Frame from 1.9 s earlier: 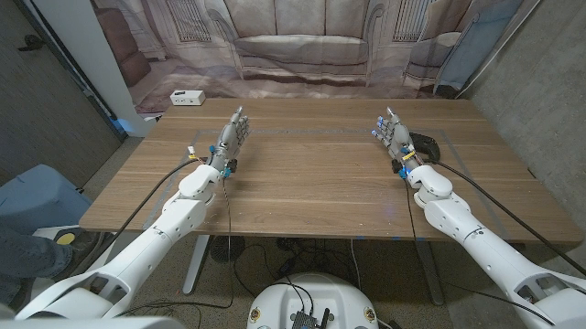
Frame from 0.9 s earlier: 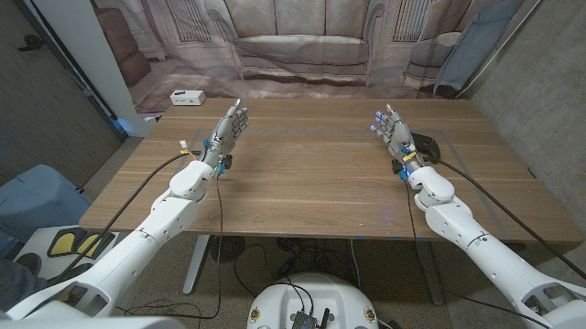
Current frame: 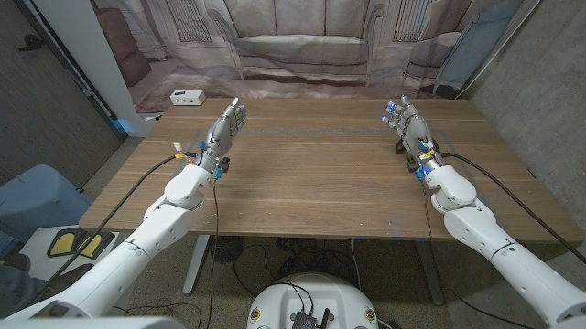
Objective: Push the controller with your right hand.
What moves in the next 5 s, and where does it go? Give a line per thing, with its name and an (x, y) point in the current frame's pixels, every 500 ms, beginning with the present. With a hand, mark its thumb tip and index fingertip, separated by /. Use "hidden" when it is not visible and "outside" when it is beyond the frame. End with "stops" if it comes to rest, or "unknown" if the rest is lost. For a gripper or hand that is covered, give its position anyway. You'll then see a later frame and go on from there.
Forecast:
right robot hand: (403, 97)/(391, 104) (410, 95)/(398, 103) (417, 97)/(405, 104) (424, 100)/(414, 106) (425, 102)/(424, 106) (424, 103)/(443, 104) (423, 104)/(449, 101) (418, 105)/(447, 100) (413, 109)/(443, 101) (408, 110)/(433, 104) (403, 111)/(422, 107)

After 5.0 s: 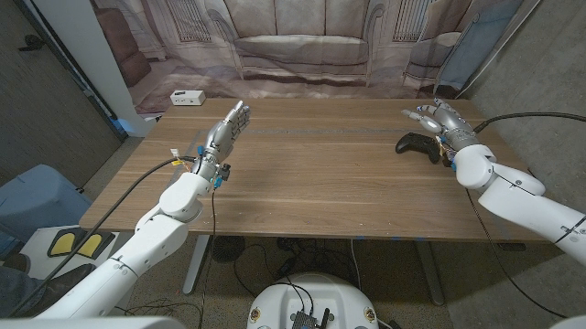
right robot hand: (403, 111)/(422, 107) (399, 113)/(416, 110) (395, 116)/(410, 111) (395, 120)/(408, 113) (397, 124)/(409, 116) (398, 127)/(410, 121) (398, 130)/(412, 124) (399, 131)/(413, 126) stops

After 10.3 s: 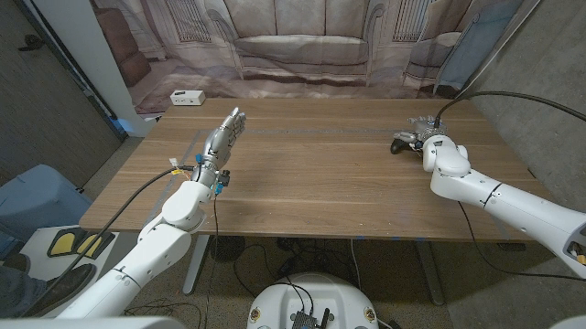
left robot hand: (237, 108)/(243, 114) (237, 107)/(242, 113) (238, 105)/(242, 112) (238, 104)/(243, 111) (239, 103)/(245, 110) (240, 102)/(246, 108) (242, 100)/(247, 107) (244, 99)/(249, 105) (246, 98)/(251, 105) (250, 97)/(255, 104) (254, 95)/(259, 101)
right robot hand: (394, 134)/(408, 120) (394, 132)/(408, 117) (393, 128)/(407, 113) (391, 124)/(406, 110) (389, 119)/(405, 106) (388, 114)/(404, 104) (389, 110)/(404, 101) (391, 106)/(403, 99) (393, 102)/(402, 98) (398, 98)/(401, 99) (405, 96)/(400, 101)

